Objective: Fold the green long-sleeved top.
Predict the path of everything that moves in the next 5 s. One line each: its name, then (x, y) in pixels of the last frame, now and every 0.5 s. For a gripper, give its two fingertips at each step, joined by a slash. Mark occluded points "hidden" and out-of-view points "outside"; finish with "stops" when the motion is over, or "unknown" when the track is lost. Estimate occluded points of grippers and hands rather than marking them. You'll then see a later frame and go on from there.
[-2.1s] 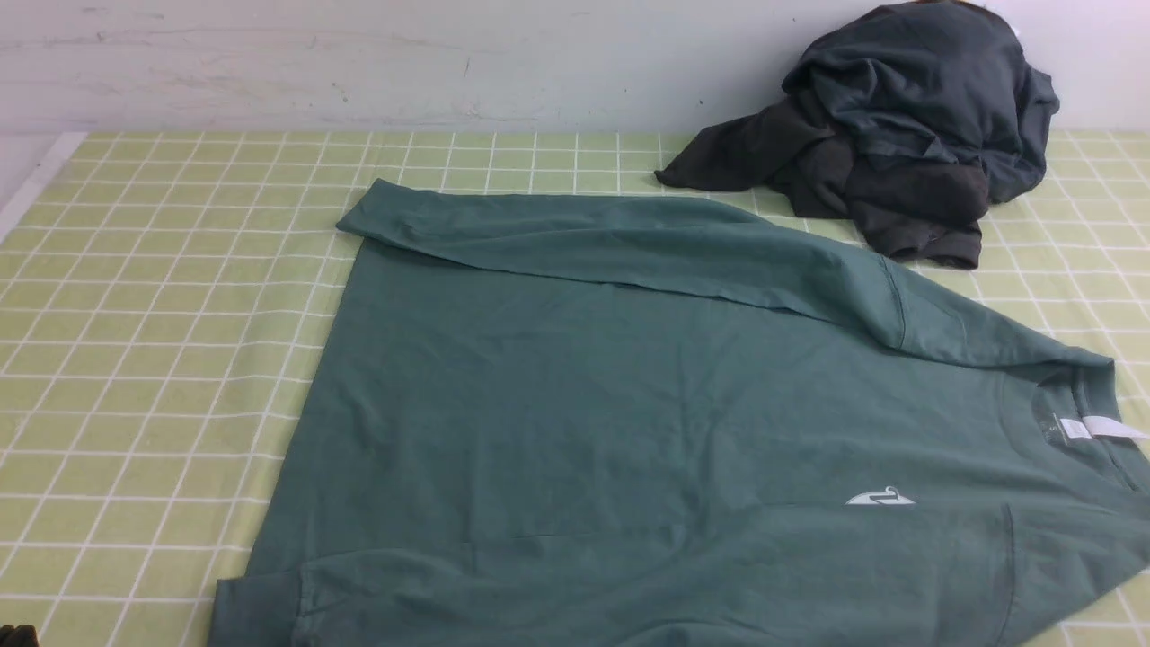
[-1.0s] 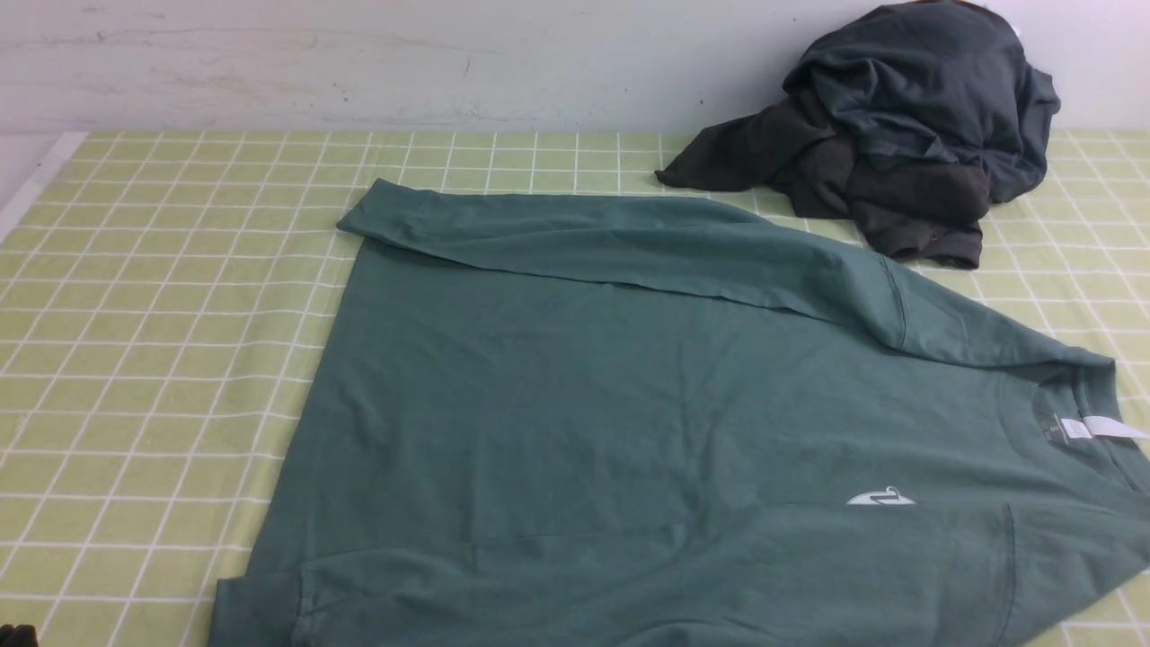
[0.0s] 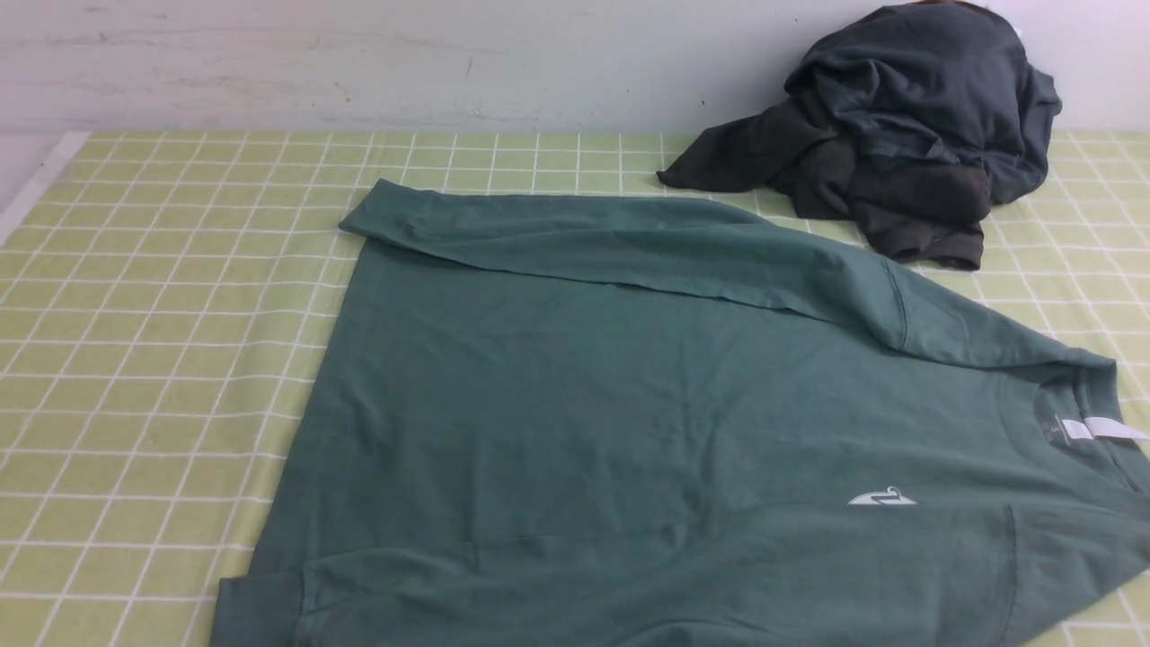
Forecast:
robot's left gripper: outside (148, 515)/(151, 515) (196, 592)/(248, 589) (239, 554)/(240, 554) (276, 193)/(276, 193) (317, 213)/(354, 217) (339, 194)/(378, 192) (369, 208)/(370, 208) (327, 163)/(328, 163) (241, 454)/(275, 468) (276, 519)/(332, 541)
robot's right gripper: outside outside (1026, 594)/(1027, 593) (1021, 593)/(1022, 592) (1025, 587)/(1025, 587) (1025, 583)/(1025, 583) (1040, 586)/(1040, 585) (1041, 586)/(1042, 586) (1053, 560)/(1053, 560) (1079, 538)/(1080, 537) (1064, 548)/(1064, 548)

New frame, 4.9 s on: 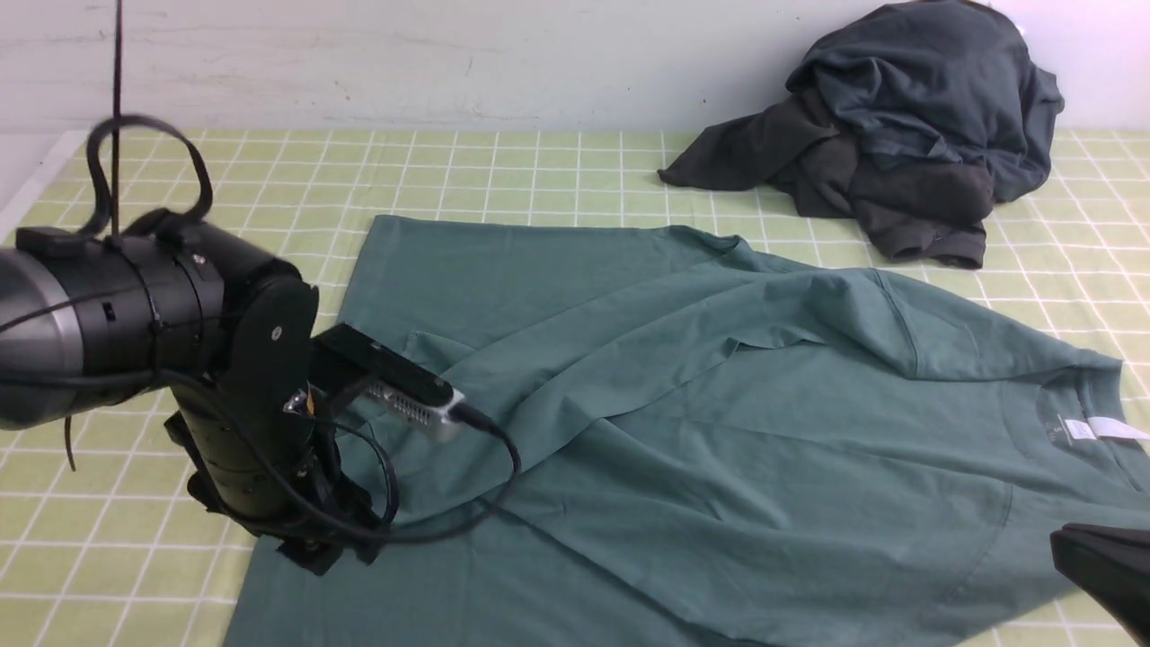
green long-sleeved top: (665, 457) (665, 457) (664, 457) (663, 459) (664, 460) (665, 460) (666, 458) (665, 458) (665, 458) (662, 457) (652, 401)
robot's left gripper: (273, 526)/(324, 559) (311, 528)/(336, 530) (274, 453)/(275, 453) (218, 466)/(249, 486) outside outside (265, 638)/(266, 639) (269, 641)/(269, 641) (271, 642)/(272, 642) (290, 624)/(290, 624) (317, 427)/(319, 429)
robot's right gripper: (1068, 547)/(1069, 547) (1059, 548)/(1060, 548) (1056, 558)/(1057, 558) (1055, 559)/(1056, 559) (1053, 567)/(1053, 567) (1048, 573)/(1049, 573) (977, 564)/(994, 526) (1040, 612)/(1022, 561) (1019, 624)/(1005, 595) (980, 552)/(980, 552) (1000, 406)/(1000, 405)

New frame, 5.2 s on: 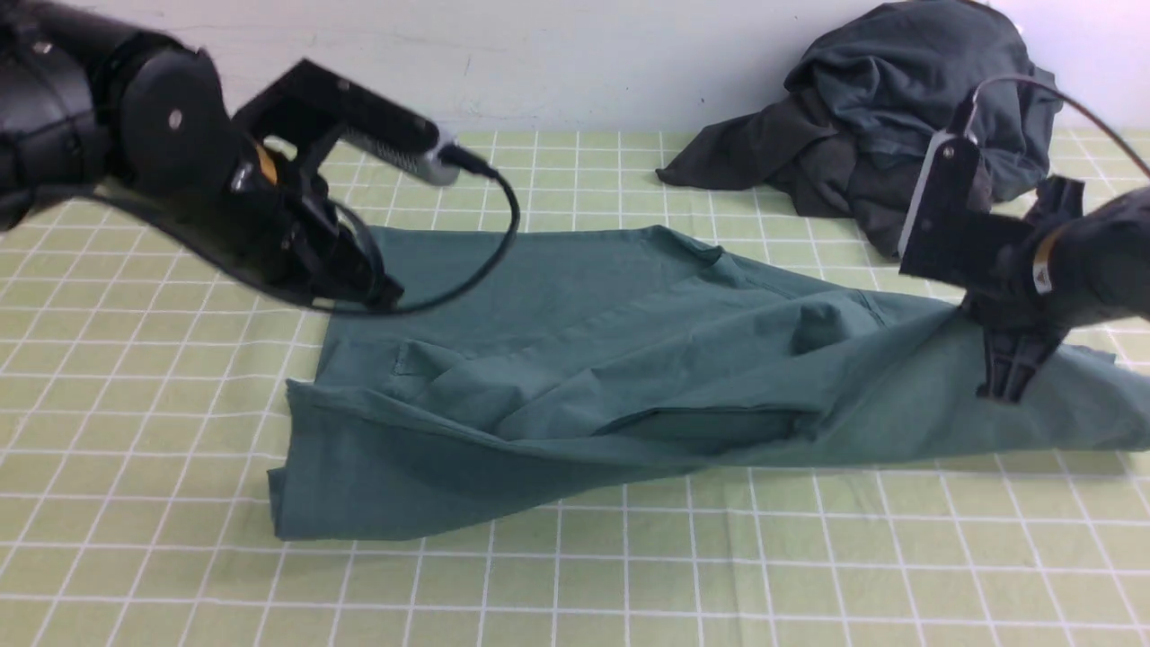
green long-sleeved top: (647, 374) (651, 365) (652, 363) (652, 363) (658, 356) (671, 315) (670, 312) (674, 320) (677, 327) stops
robot's left gripper: (340, 283)/(342, 285) (342, 327)/(344, 328) (346, 383)/(387, 404) (368, 438)/(381, 455) (366, 357)/(367, 358) (339, 151)/(342, 151) (356, 166)/(370, 169) (338, 209)/(365, 212) (359, 362)/(359, 362) (287, 153)/(287, 153) (221, 264)/(222, 264)
robot's right gripper: (979, 305)/(979, 304) (966, 300)/(966, 299) (962, 309)/(962, 309) (960, 307)/(961, 307) (962, 310)/(962, 310) (929, 247)/(929, 247) (911, 266)/(917, 261) (939, 288)/(957, 281) (1058, 388)/(1064, 387) (1099, 305)/(1114, 305) (1066, 398)/(1122, 409)

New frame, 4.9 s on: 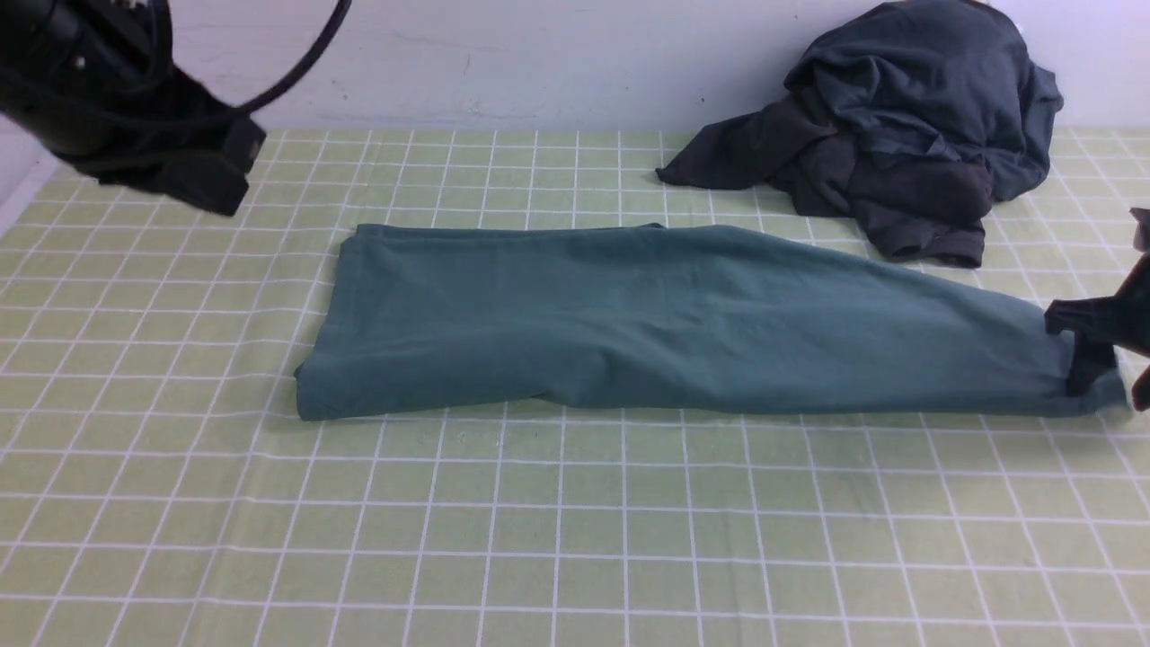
green long-sleeved top: (677, 327) (699, 324) (760, 313) (746, 320) (728, 329) (712, 336) stops
robot's left gripper: (237, 197)/(238, 197) (80, 443)/(80, 443) (99, 488)/(99, 488) (101, 492)/(101, 493) (101, 491)/(101, 491) (46, 455)/(46, 455) stops
robot's right gripper: (1080, 400)/(1137, 409) (1137, 335)/(1144, 336) (1005, 49)/(1010, 49) (539, 253)/(564, 242) (534, 339)/(541, 336) (534, 27)/(534, 27) (963, 60)/(963, 60) (950, 600)/(950, 600) (1045, 641)/(1045, 641) outside outside

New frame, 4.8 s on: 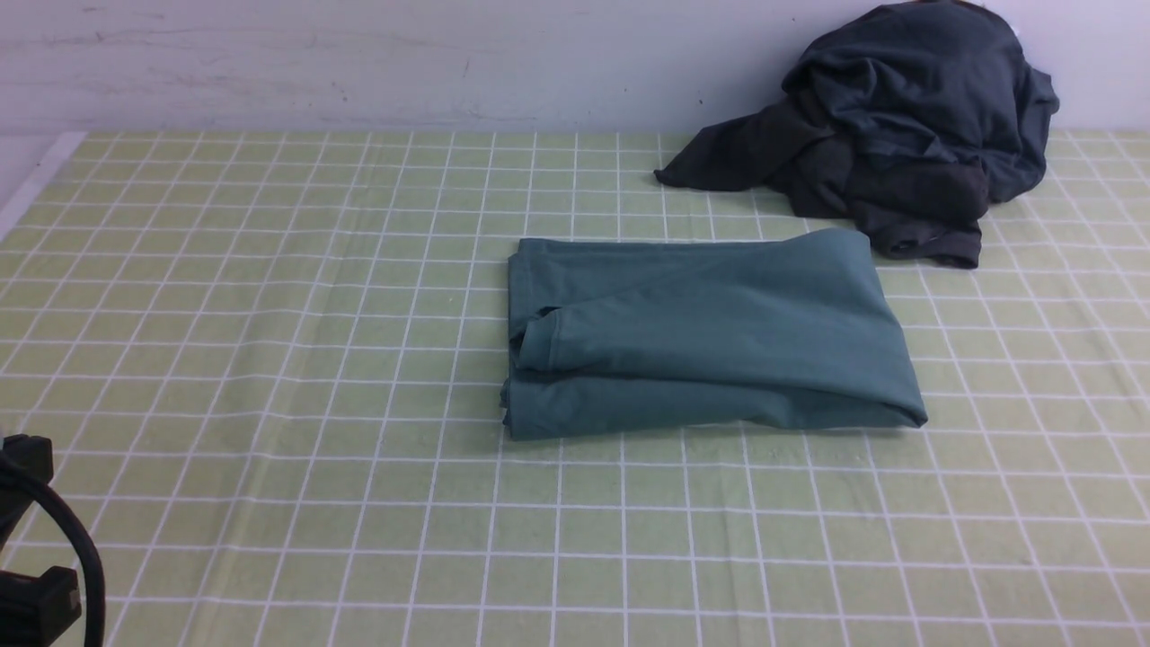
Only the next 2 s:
robot's left gripper: (38, 454)/(38, 454) (23, 554)/(23, 555) outside outside outside

